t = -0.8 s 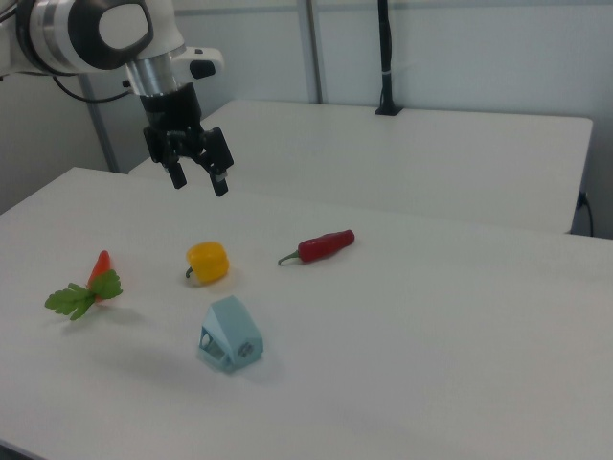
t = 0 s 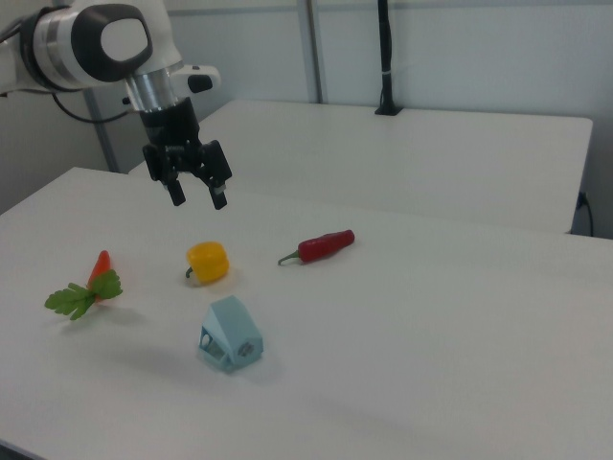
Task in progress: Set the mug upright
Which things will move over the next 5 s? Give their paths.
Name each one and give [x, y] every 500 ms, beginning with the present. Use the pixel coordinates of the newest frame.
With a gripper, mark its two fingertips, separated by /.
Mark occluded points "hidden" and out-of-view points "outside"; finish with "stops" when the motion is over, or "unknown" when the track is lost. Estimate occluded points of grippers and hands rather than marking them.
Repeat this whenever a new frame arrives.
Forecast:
light blue mug: [231, 333] [231, 333] [231, 333] [231, 336] [230, 341] [224, 336] [222, 312] [221, 290] [218, 296] stops
robot gripper: [179, 204]/[220, 208] [191, 247]/[223, 246] [202, 289]/[225, 284] [210, 317]/[228, 311] [214, 325]/[233, 324] [221, 324]/[233, 326] [225, 305]/[236, 306] [225, 285]/[240, 286] [212, 289]/[246, 291] [199, 259]/[239, 265] [185, 213]/[226, 223]

